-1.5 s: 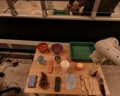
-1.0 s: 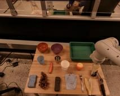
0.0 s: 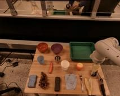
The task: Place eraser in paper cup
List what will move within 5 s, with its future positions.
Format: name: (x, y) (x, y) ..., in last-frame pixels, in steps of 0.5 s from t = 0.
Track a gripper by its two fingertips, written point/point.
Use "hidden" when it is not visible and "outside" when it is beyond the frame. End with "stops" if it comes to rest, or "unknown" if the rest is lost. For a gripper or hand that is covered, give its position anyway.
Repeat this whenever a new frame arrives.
robot's right gripper: (94, 70)/(90, 57) (94, 70)/(90, 57) (94, 70)/(90, 57) (94, 70)/(90, 57) (94, 70)/(90, 57) (94, 70)/(90, 57) (94, 70)/(90, 57) (92, 70)/(86, 57) (87, 71)/(79, 58) (87, 72)/(77, 59) (85, 73)/(74, 62)

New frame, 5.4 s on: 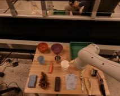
robot's right gripper: (81, 75)/(69, 64) (79, 78)/(66, 67) (79, 78)/(66, 67) (74, 80)/(62, 69) (68, 82)/(56, 72) (66, 86)/(53, 78) (63, 88)/(50, 81) (61, 88)/(48, 82) (62, 86)/(49, 81) (63, 87)/(50, 81) (63, 88)/(50, 83)

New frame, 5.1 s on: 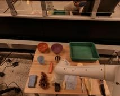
black eraser: (57, 84) (57, 84) (58, 85) (58, 84) (59, 82) (60, 79) (61, 74) (63, 68) (64, 65) (64, 64) (63, 63)
robot's right gripper: (63, 88)/(50, 83) (63, 87)/(52, 83) (62, 87)/(53, 84) (60, 86)/(55, 83) (59, 82)/(57, 82) (59, 79)/(58, 78) (60, 73)/(59, 72) (62, 68)/(61, 67) (63, 65)/(62, 64) (63, 64)/(61, 63) (62, 63)/(61, 62)

